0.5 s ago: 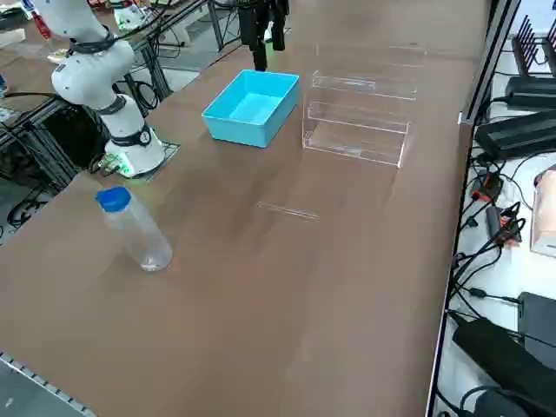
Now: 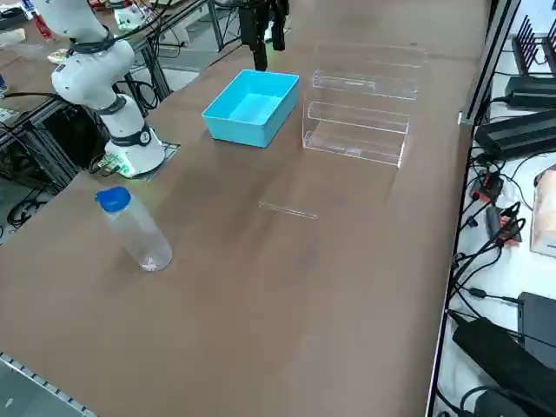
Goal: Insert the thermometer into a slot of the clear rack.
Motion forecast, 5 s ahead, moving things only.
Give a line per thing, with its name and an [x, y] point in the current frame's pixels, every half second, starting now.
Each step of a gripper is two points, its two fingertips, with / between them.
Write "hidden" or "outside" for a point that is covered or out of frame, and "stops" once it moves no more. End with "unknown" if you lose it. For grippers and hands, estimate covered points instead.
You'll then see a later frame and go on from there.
clear glass thermometer: [288, 210] [288, 210] [288, 210] [288, 210] [288, 210] [288, 210] [288, 210] [288, 210] [288, 210] [290, 207] [296, 194]
gripper: [261, 70]/[279, 50] [266, 95]/[283, 75] [288, 151]/[302, 130] [293, 183]/[305, 162] [289, 212]/[299, 189] [287, 222]/[296, 201] [292, 219]/[301, 199] [292, 222]/[300, 202] [293, 220]/[298, 208] [296, 216]/[298, 210] [301, 204]/[303, 198]

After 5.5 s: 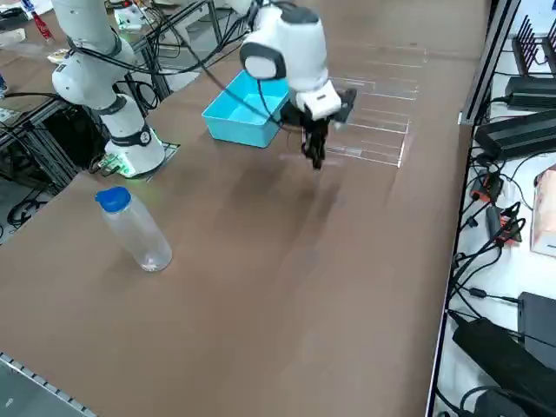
clear glass thermometer: [311, 158] [324, 137] [337, 115] [345, 105] [348, 106] [349, 110] [350, 115] [351, 119] stops
gripper: [318, 168]/[320, 162] [335, 129]/[338, 124] [346, 113]/[350, 108] [356, 111]/[360, 106] [357, 113]/[361, 109] [356, 114]/[360, 110] [353, 116]/[362, 103] [350, 118]/[363, 99] [338, 114]/[350, 96] [305, 102]/[316, 83] [273, 75]/[288, 56]

